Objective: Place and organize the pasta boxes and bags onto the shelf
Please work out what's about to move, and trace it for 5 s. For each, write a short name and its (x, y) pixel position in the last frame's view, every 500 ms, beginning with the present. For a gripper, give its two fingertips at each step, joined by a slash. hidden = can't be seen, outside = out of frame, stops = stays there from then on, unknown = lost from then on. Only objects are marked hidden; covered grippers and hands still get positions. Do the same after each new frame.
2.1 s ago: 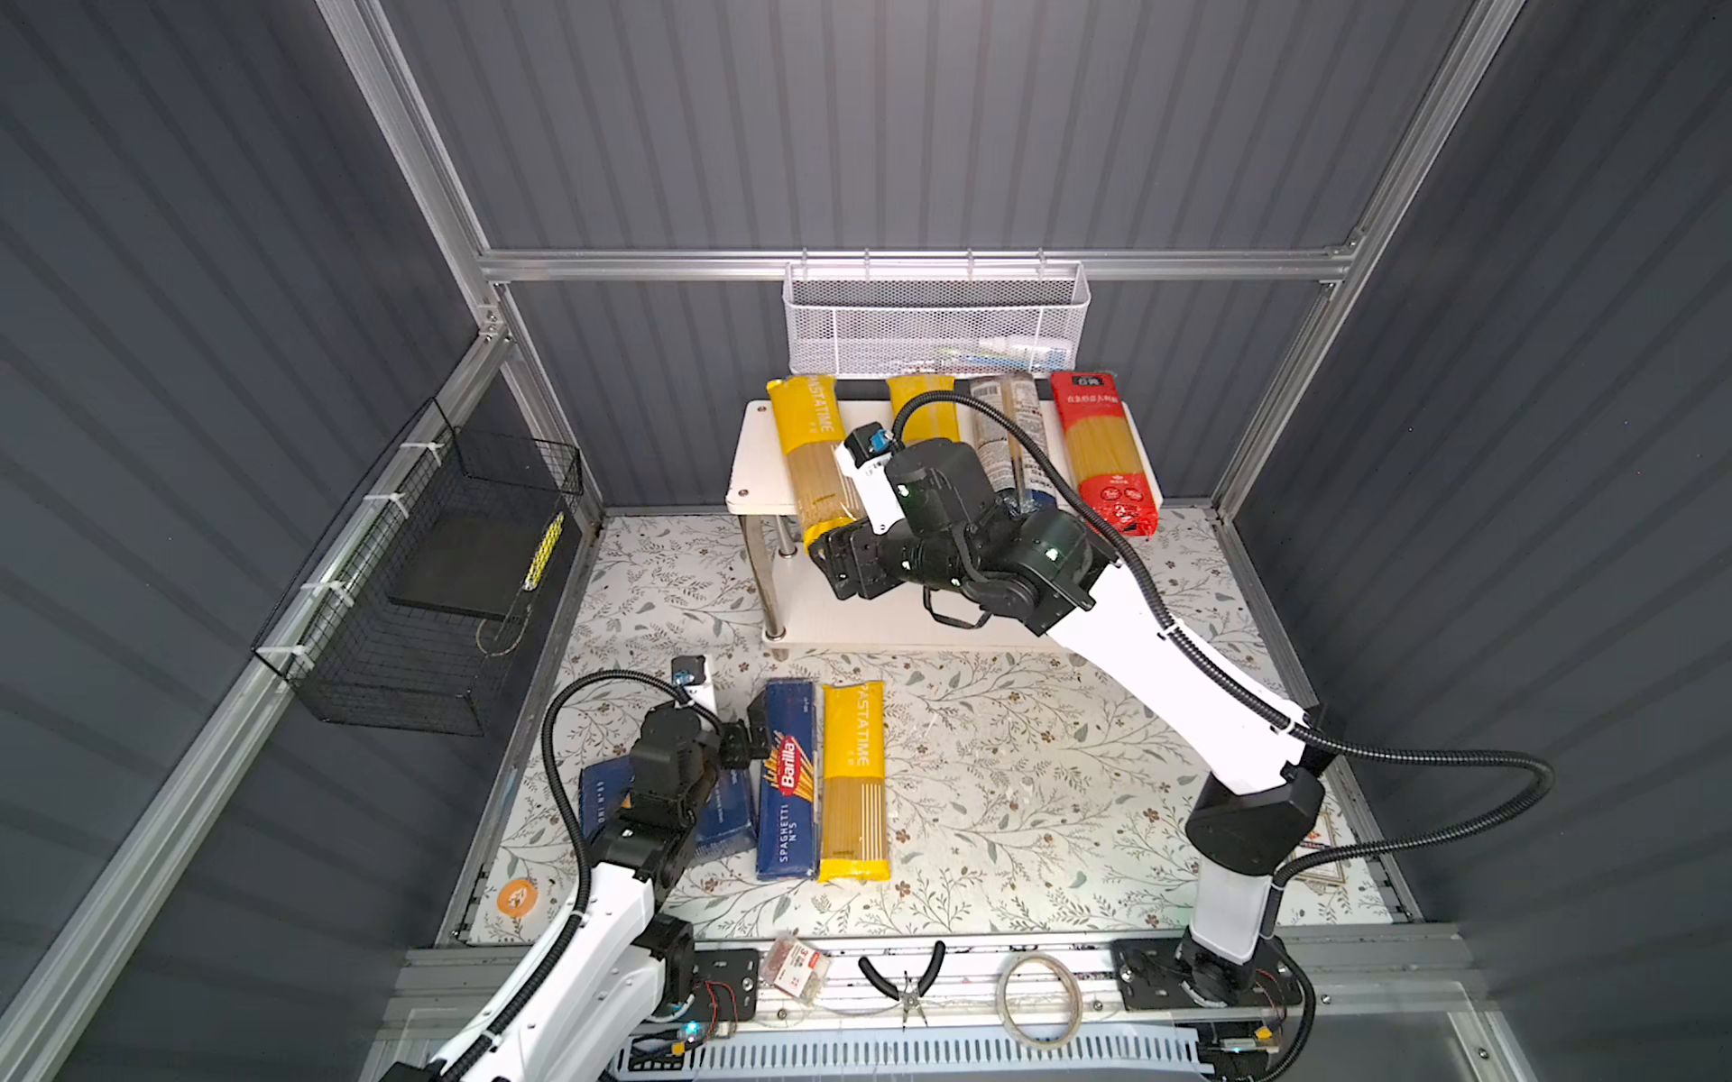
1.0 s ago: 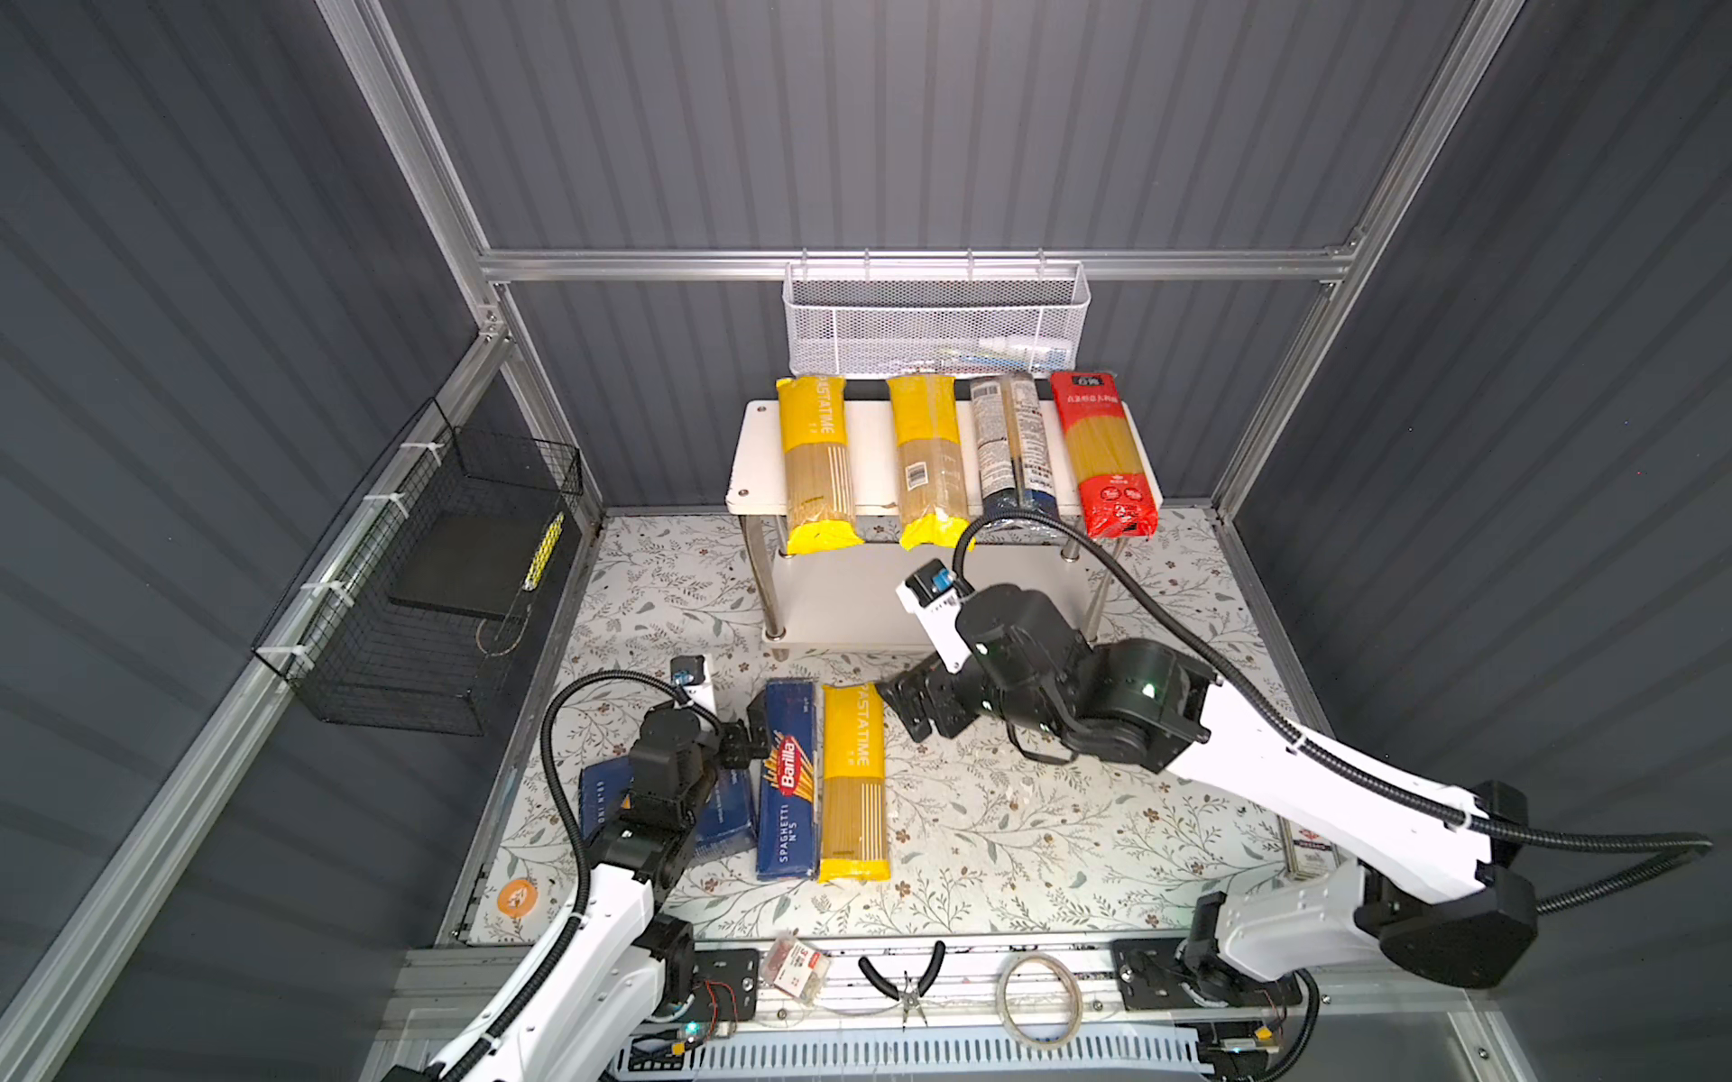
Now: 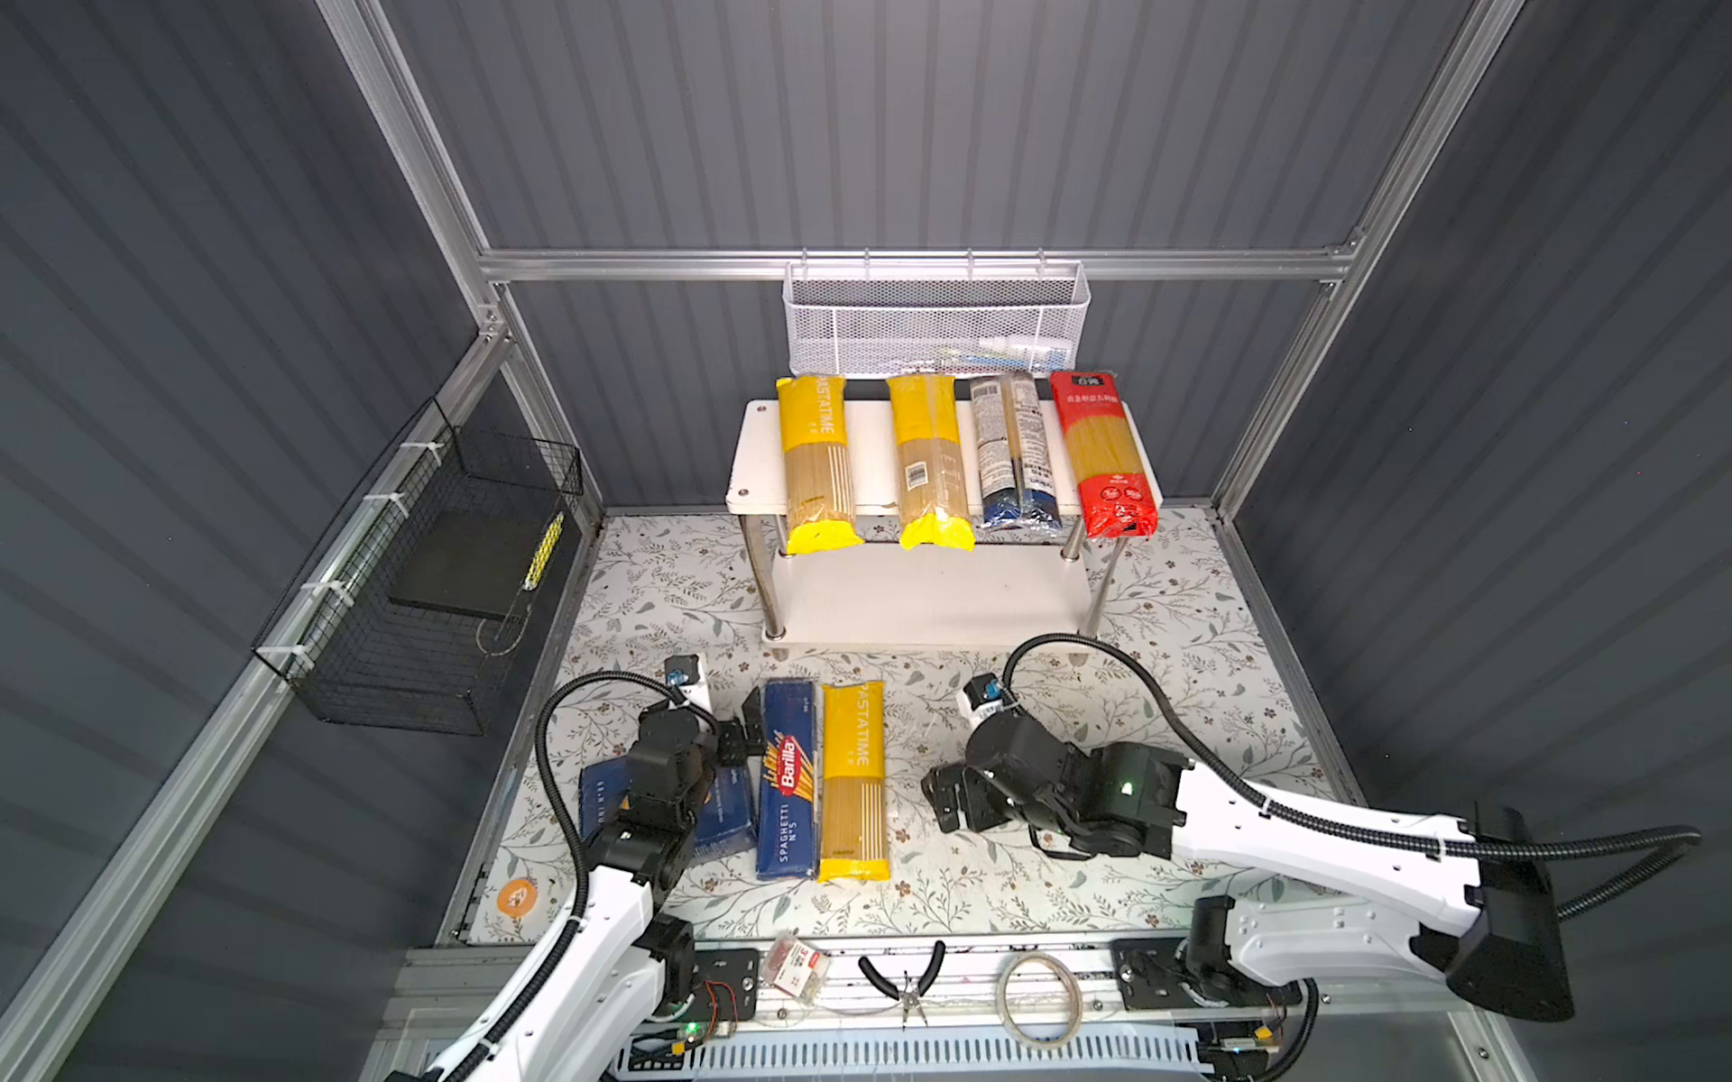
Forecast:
right gripper: (926, 779)/(944, 828) (861, 787)/(884, 838) (817, 788)/(840, 841) (808, 778)/(825, 832) (805, 773)/(820, 825) (815, 778)/(831, 832) (842, 796)/(860, 848) stops

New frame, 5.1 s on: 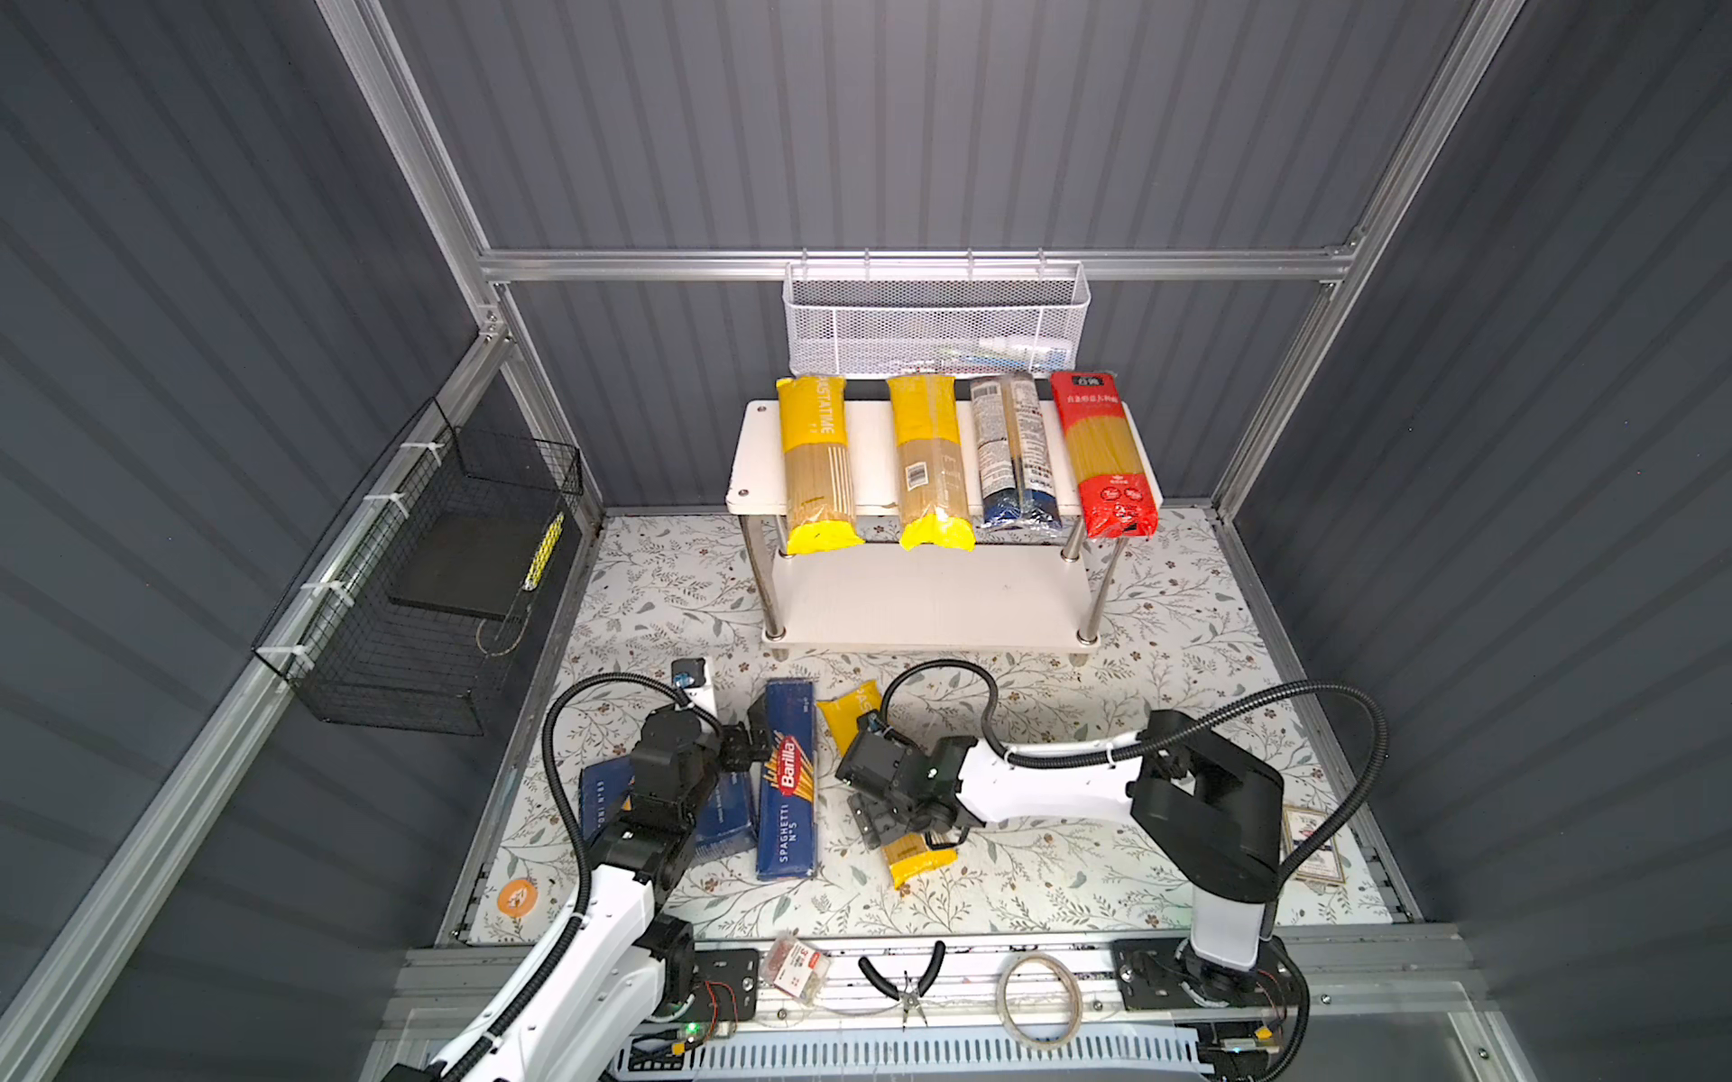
yellow spaghetti bag: (888, 782) (889, 784) (896, 793) (942, 787) (983, 764) (1017, 727) (1045, 691) (1044, 659) (1042, 641) (1041, 623) (1039, 609)
right gripper: (850, 795)/(871, 844) (866, 794)/(885, 840) (880, 803)/(899, 849) (932, 807)/(949, 850) (976, 788)/(991, 831) (1008, 748)/(1021, 793) (1034, 709)/(1044, 755) (1036, 672)/(1041, 718) (1031, 654)/(1034, 697) (1027, 635)/(1028, 677) (1024, 624)/(1024, 665)

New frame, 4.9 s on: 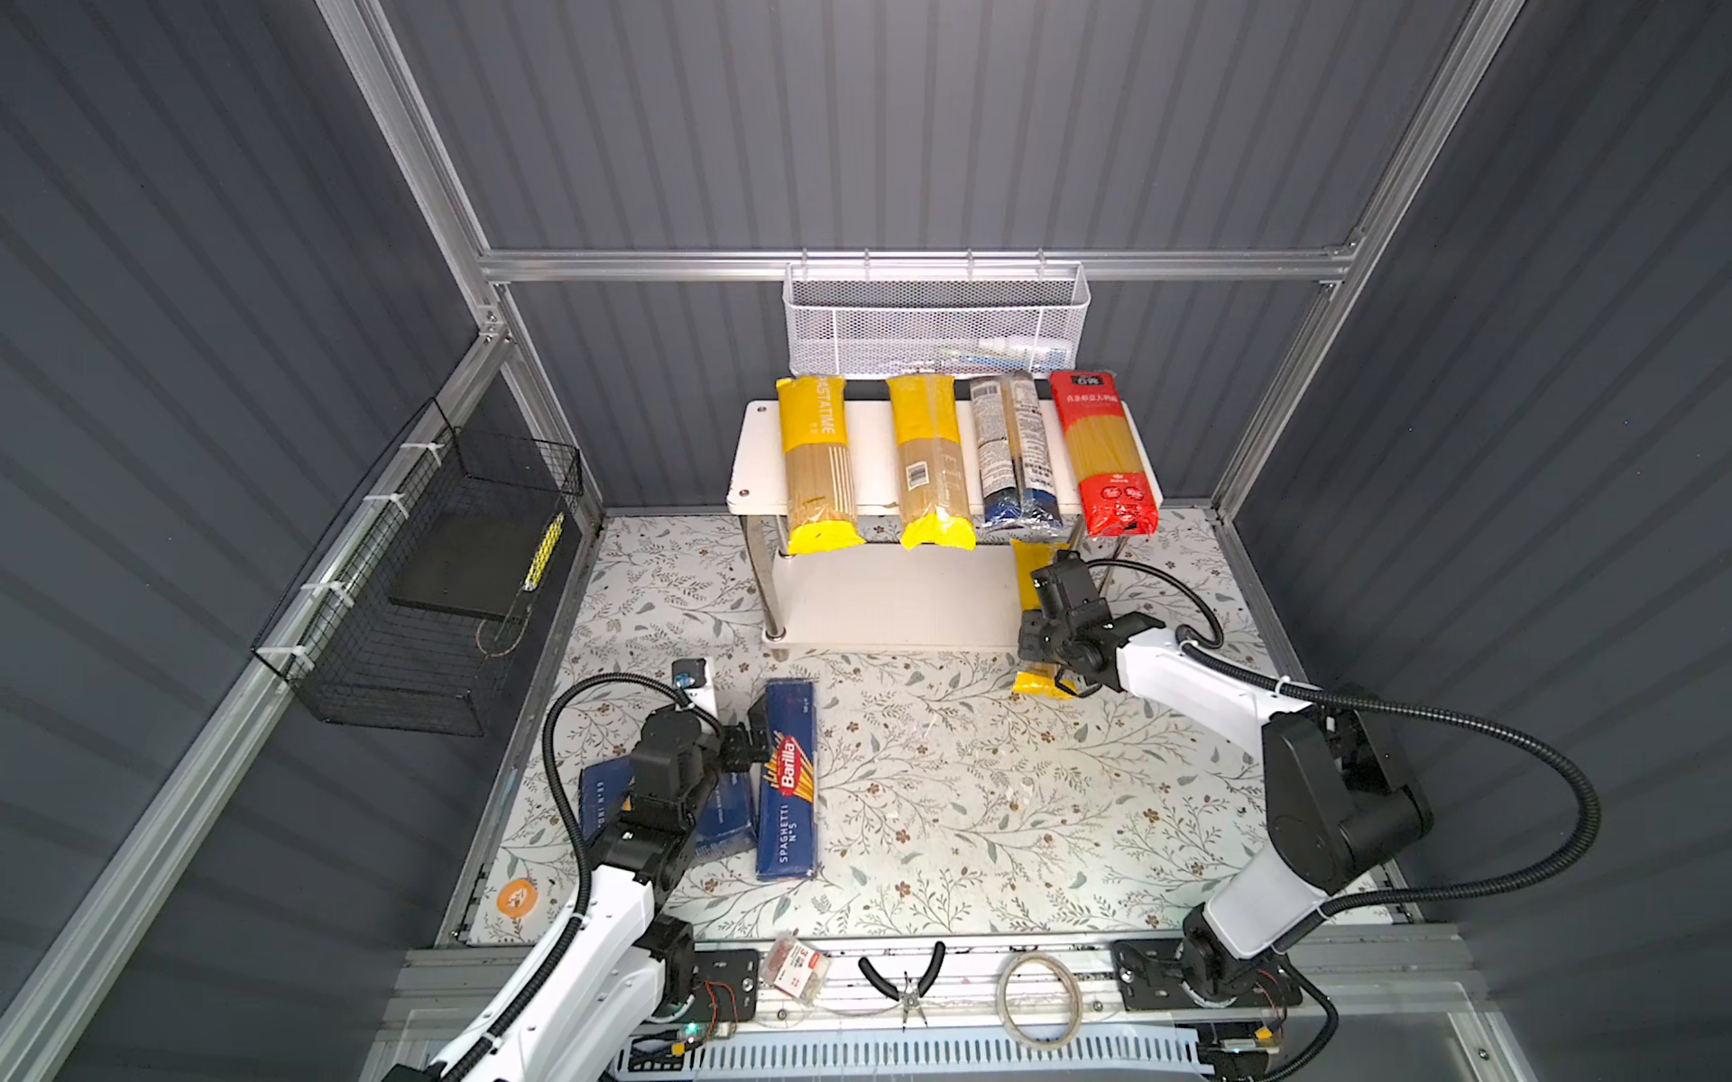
right gripper: (1023, 619)/(1023, 660) (1026, 640)/(1029, 683) (1029, 660)/(1035, 706) (1023, 686)/(1035, 733) (996, 709)/(1019, 751) (989, 695)/(1009, 734) (992, 673)/(1009, 711) (972, 714)/(992, 760) (955, 781)/(977, 830) (877, 789)/(894, 835) (795, 774)/(807, 822)

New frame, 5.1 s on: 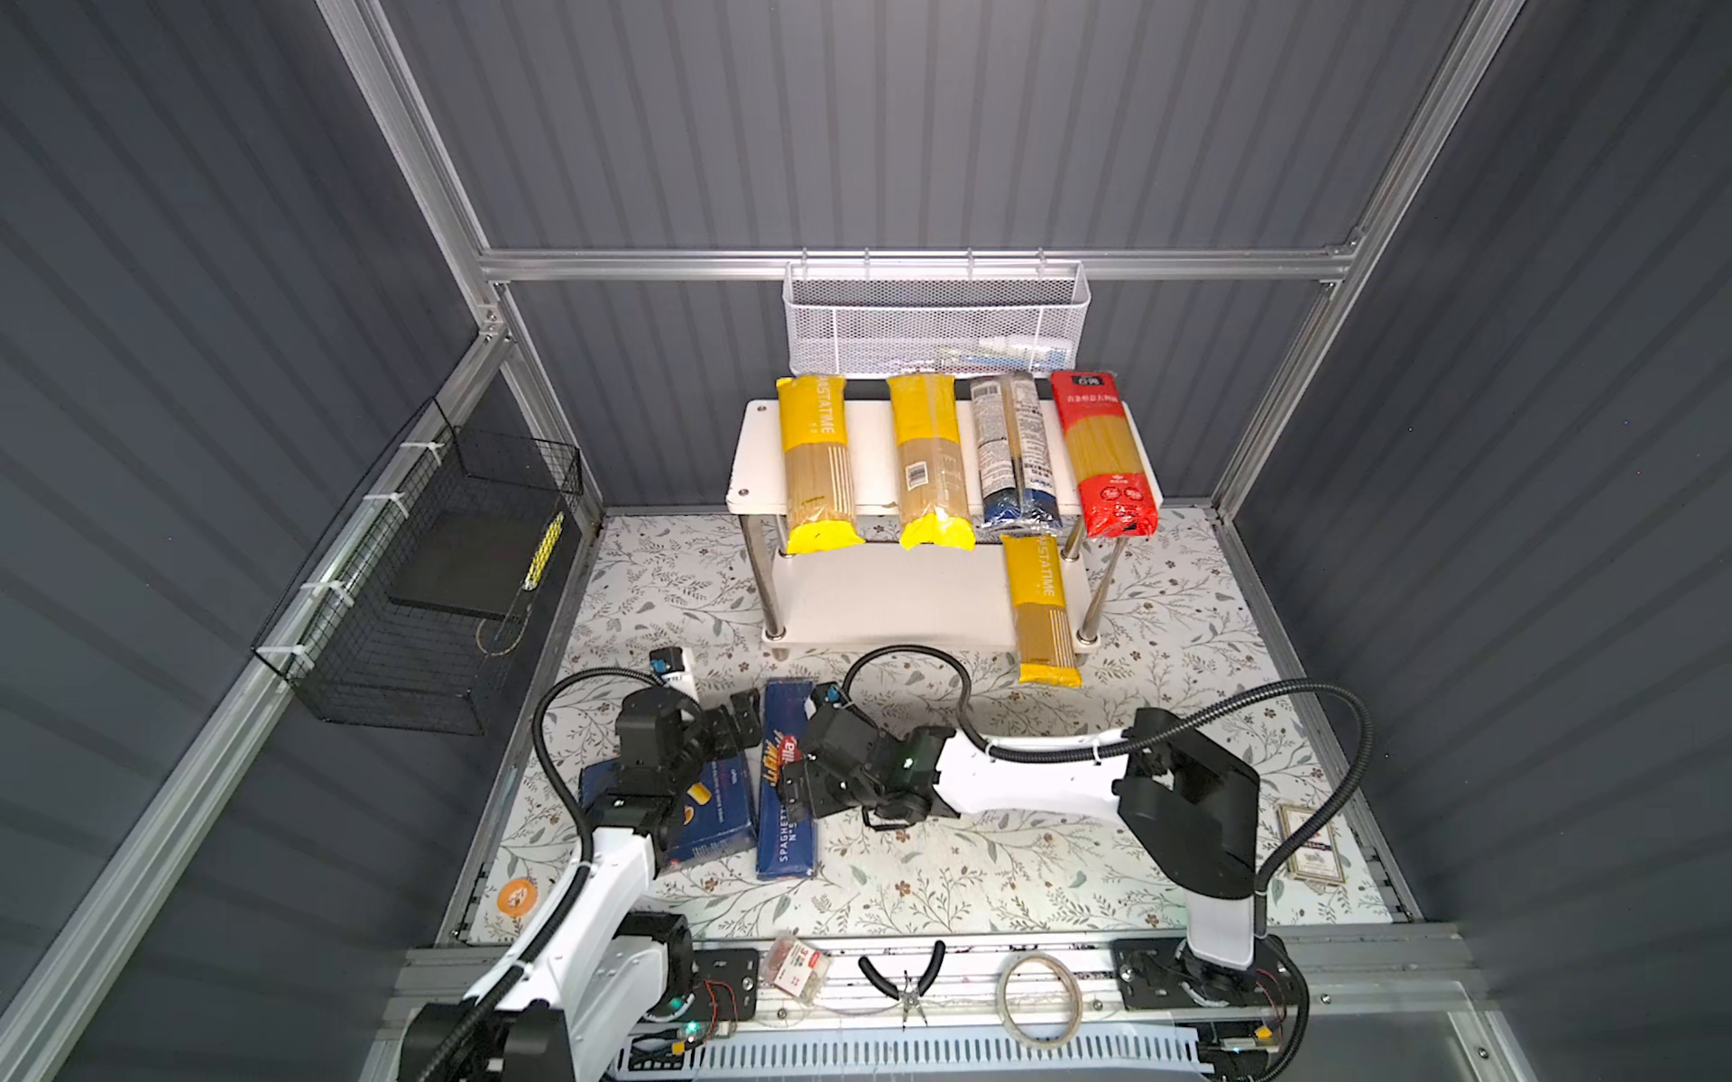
narrow blue Barilla spaghetti box: (785, 776) (785, 776) (785, 776) (785, 776) (785, 776) (804, 775) (825, 774) (825, 774) (828, 774) (832, 774) (863, 776)
right gripper: (779, 771)/(790, 820) (773, 769)/(786, 817) (763, 766)/(777, 816) (753, 764)/(767, 815) (748, 767)/(761, 818) (770, 783)/(786, 833) (796, 799)/(816, 847) (798, 799)/(820, 848) (805, 796)/(827, 845) (817, 793)/(838, 842) (853, 802)/(874, 848)

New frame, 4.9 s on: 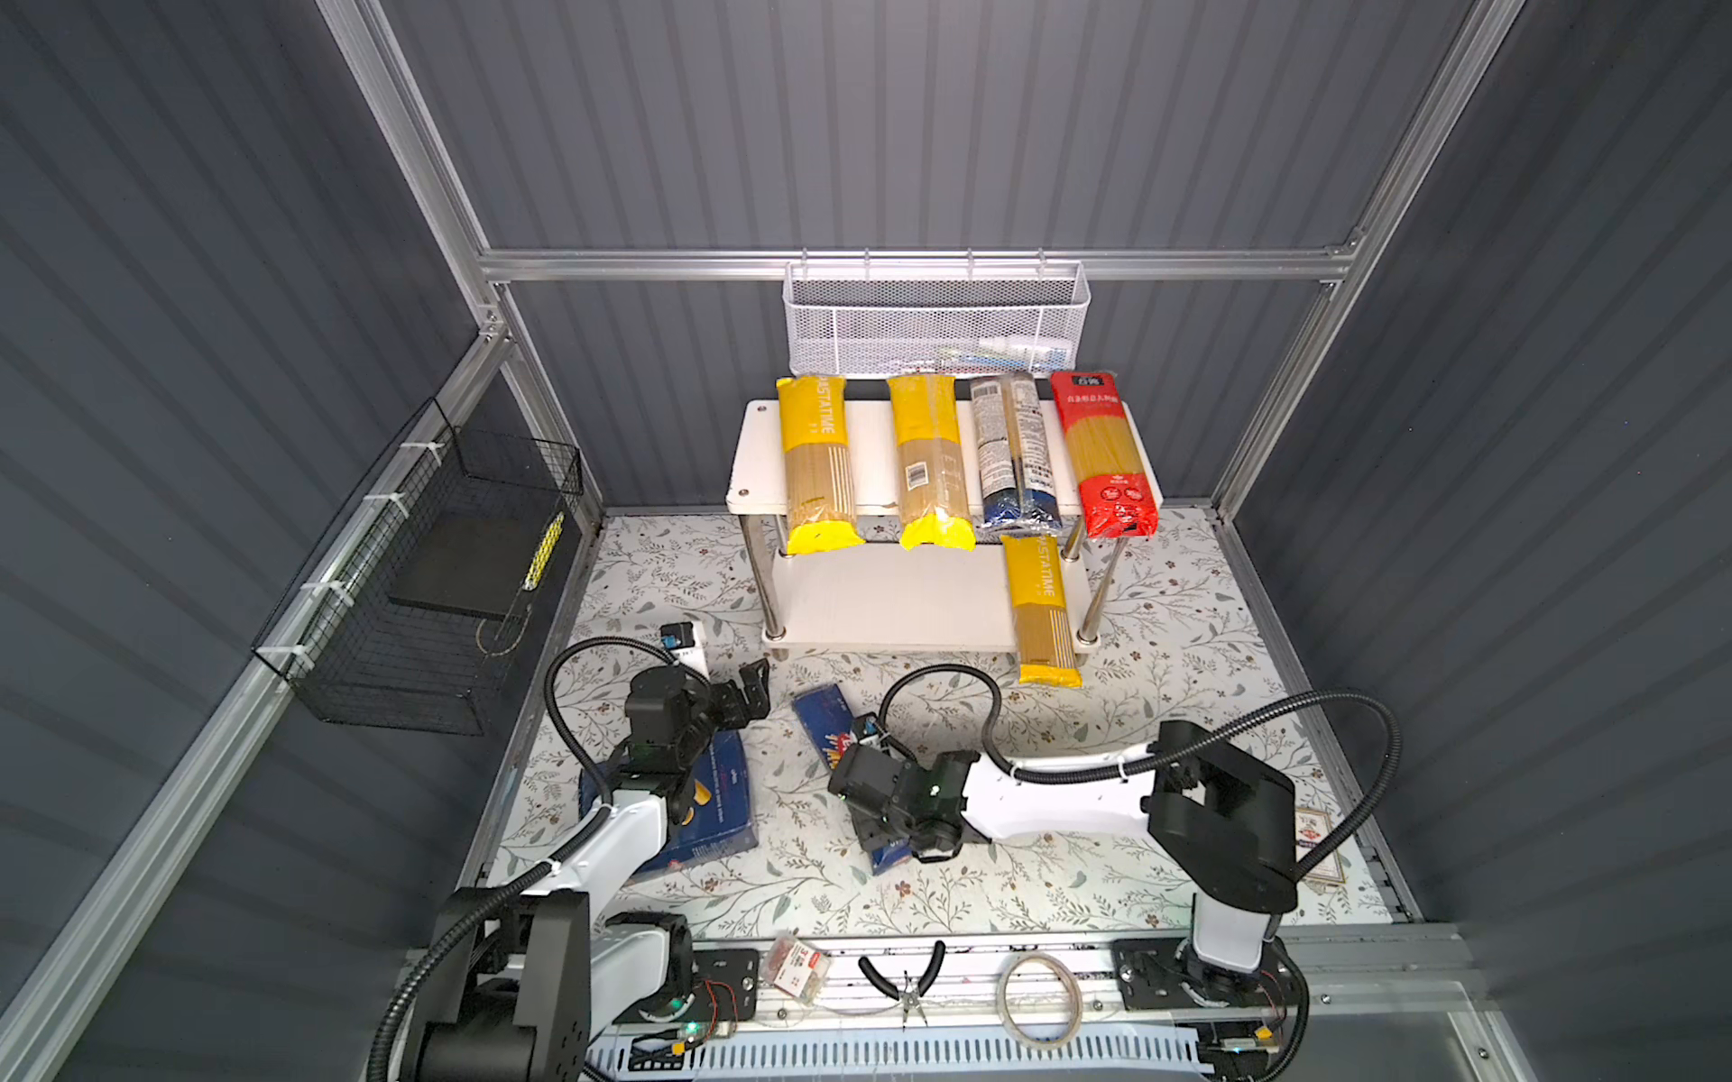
narrow blue Barilla spaghetti box: (855, 776) (891, 765) (923, 720) (985, 663) (985, 646) (983, 621) (980, 605) stops
right gripper: (844, 801)/(866, 847) (887, 799)/(906, 845) (926, 766)/(942, 809) (977, 701)/(988, 749) (971, 679)/(980, 725) (970, 649)/(976, 695) (967, 623)/(972, 669) (960, 623)/(966, 669) (952, 652)/(960, 698) (922, 710)/(939, 753) (864, 728)/(892, 764)

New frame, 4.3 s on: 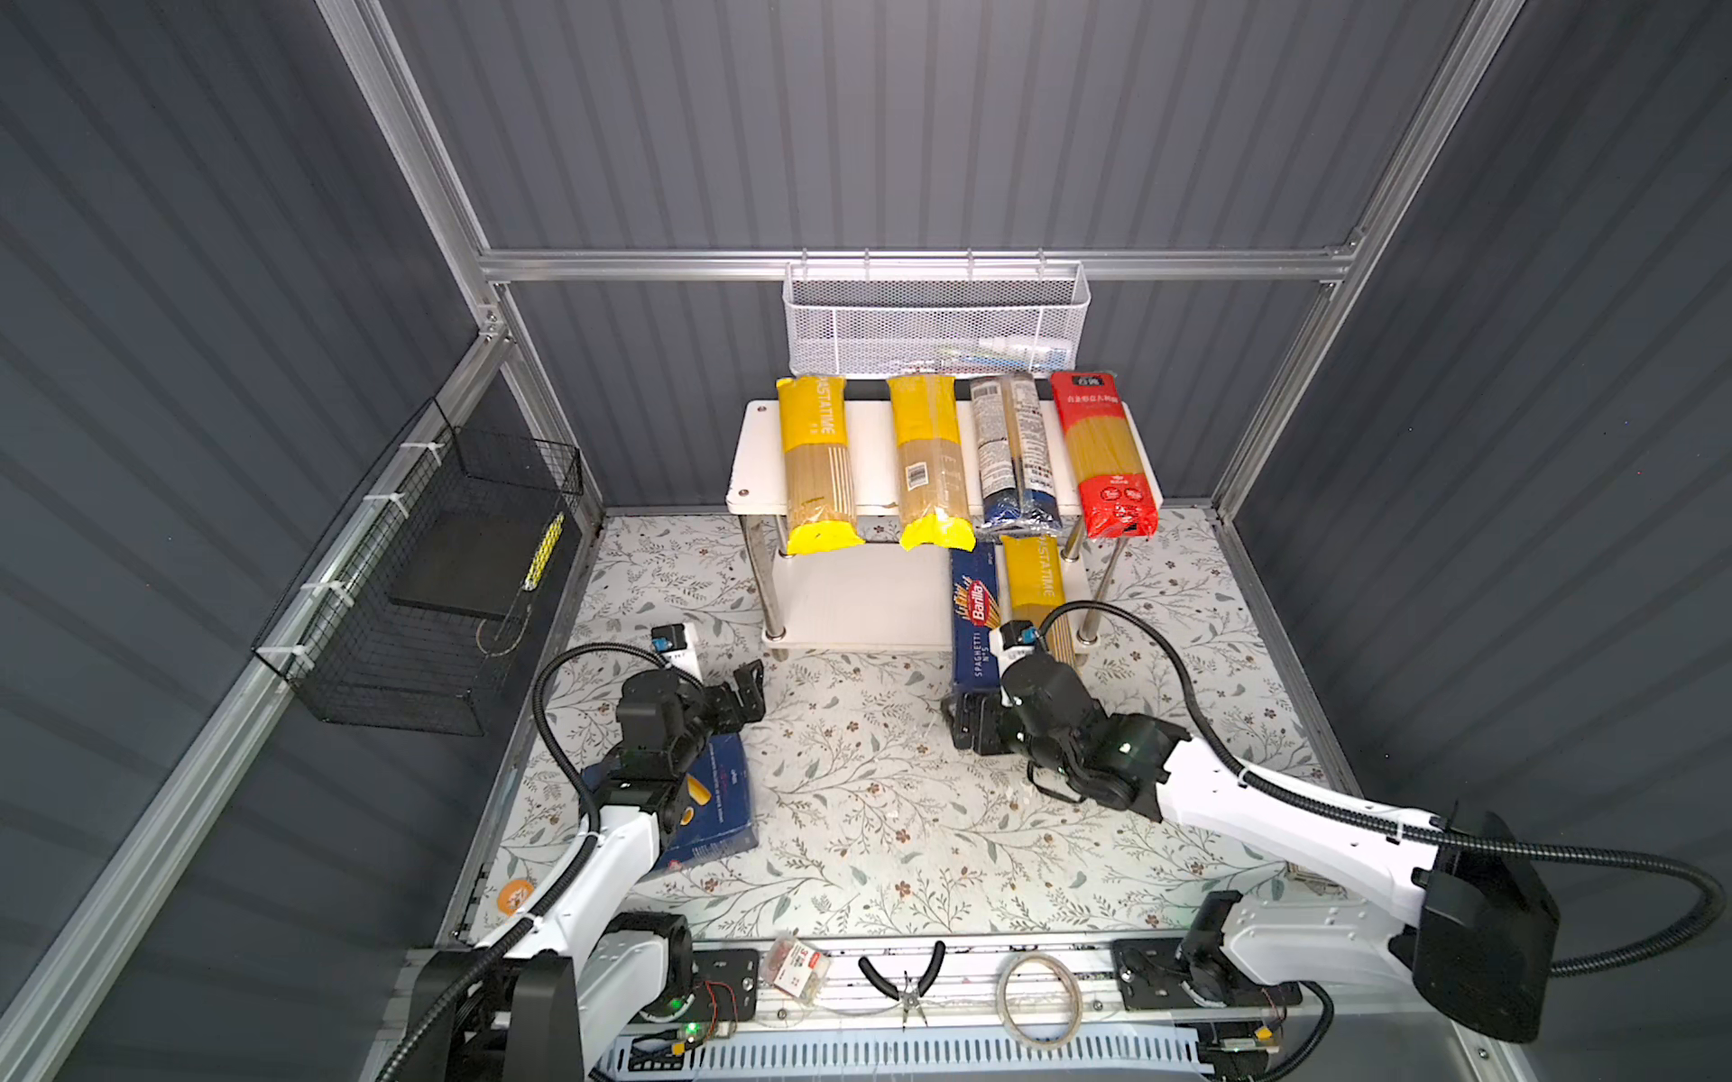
wide blue Barilla pasta box: (668, 809) (668, 809) (668, 809) (668, 809) (668, 809) (668, 809) (668, 809) (668, 809) (695, 796) (747, 776) (780, 769)
left gripper: (761, 663)/(761, 711) (743, 666)/(749, 713) (725, 669)/(738, 716) (707, 677)/(723, 723) (688, 693)/(704, 737) (668, 709)/(685, 752) (675, 700)/(700, 740) (683, 690)/(715, 729) (686, 687)/(719, 728) (689, 687)/(720, 728) (714, 696)/(739, 736)
right gripper: (944, 703)/(958, 749) (887, 721)/(911, 760) (830, 739)/(864, 770) (789, 756)/(830, 782) (772, 773)/(814, 795) (755, 790)/(798, 809) (738, 770)/(766, 799) (732, 756)/(751, 791) (766, 745)/(782, 784) (824, 735)/(836, 775) (865, 746)/(881, 787)

